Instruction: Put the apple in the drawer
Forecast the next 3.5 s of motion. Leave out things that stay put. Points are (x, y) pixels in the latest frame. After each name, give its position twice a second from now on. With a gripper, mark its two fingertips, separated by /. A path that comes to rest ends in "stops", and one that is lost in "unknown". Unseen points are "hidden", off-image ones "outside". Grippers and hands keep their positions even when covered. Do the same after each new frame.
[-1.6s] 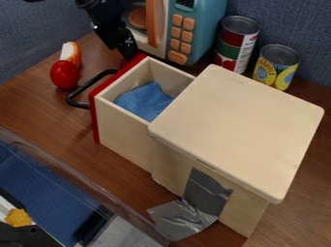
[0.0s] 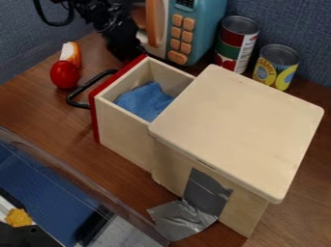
dark red apple: (131, 65) (132, 58) (137, 23) (156, 45) (152, 73) (147, 85) (167, 93) (167, 93)
black robot gripper: (140, 69)/(125, 61) (143, 63)/(128, 54) (151, 31)/(130, 17) (173, 52)/(150, 38) (170, 82)/(146, 67) (161, 95)/(139, 78) (157, 94)/(135, 77) (142, 76)/(120, 62)

